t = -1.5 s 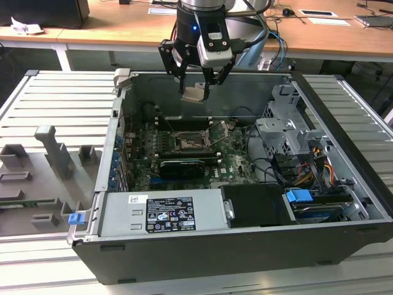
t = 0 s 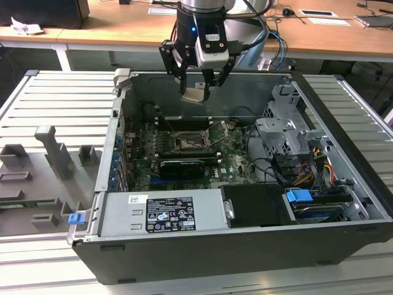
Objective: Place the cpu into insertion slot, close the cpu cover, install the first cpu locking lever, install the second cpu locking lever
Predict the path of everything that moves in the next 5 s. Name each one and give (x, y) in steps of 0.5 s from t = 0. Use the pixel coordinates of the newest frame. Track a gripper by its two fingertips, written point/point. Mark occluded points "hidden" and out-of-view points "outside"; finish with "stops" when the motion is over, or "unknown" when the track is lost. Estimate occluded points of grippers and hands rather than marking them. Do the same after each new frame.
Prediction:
gripper: (204, 102)/(184, 97) (205, 103)/(185, 97) (205, 105)/(186, 98) (205, 106)/(186, 99) (205, 107)/(186, 100) (204, 107)/(186, 100) stops

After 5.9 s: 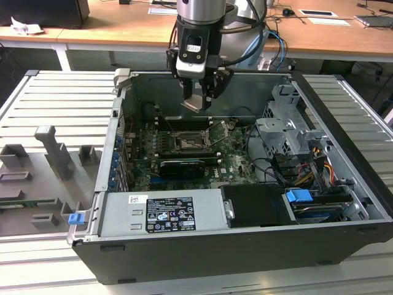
square silver CPU chip: (196, 103) (196, 103) (196, 104) (197, 105) (197, 106) (197, 106) (197, 107) (197, 108) (197, 108) stops
gripper: (205, 111)/(189, 102) (205, 112)/(189, 102) (205, 112)/(189, 103) (205, 113)/(190, 103) (205, 114)/(191, 104) (205, 115)/(191, 105) (205, 115)/(191, 105) (205, 116)/(191, 106) (205, 117)/(192, 106) (205, 118)/(192, 107) (204, 120)/(193, 109)

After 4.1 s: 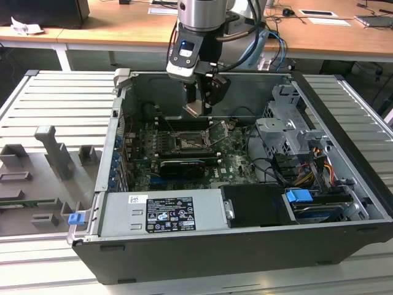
square silver CPU chip: (197, 108) (197, 110) (198, 111) (198, 113) (198, 114) (198, 116) (198, 117) (198, 119) (198, 121) (197, 124) (197, 126)
gripper: (205, 117)/(192, 107) (205, 119)/(192, 108) (204, 121)/(193, 109) (204, 123)/(194, 111) (203, 125)/(195, 112) (202, 126)/(195, 114) (201, 128)/(196, 115) (201, 129)/(196, 116) (200, 131)/(197, 118) (199, 135)/(197, 121) (198, 137)/(197, 123)

